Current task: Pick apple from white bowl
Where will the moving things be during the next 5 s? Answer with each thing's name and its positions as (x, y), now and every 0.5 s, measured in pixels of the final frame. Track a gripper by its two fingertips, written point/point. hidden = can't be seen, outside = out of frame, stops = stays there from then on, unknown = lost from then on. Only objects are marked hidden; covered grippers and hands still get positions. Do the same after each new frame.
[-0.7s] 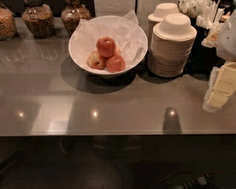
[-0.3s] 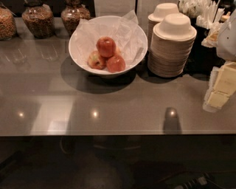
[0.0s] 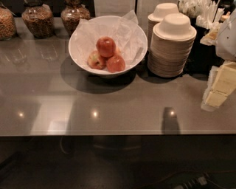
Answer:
robot gripper: (207, 108)/(202, 42) (192, 100)/(194, 32) (172, 85)/(179, 16) (151, 66)/(161, 1) (142, 60)/(152, 0) (136, 59)/(146, 0) (126, 60)/(135, 0) (119, 62)/(128, 4) (113, 63)/(120, 8) (107, 65)/(114, 12) (104, 66)/(111, 16)

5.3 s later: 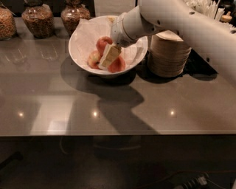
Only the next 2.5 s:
red apple: (106, 47) (106, 47) (106, 47) (107, 46) (109, 44) (115, 37)
robot gripper: (102, 67)/(109, 19) (102, 67)/(108, 25) (102, 63)/(107, 32) (103, 59)/(108, 35) (105, 57)/(110, 34) (111, 52)/(116, 26)

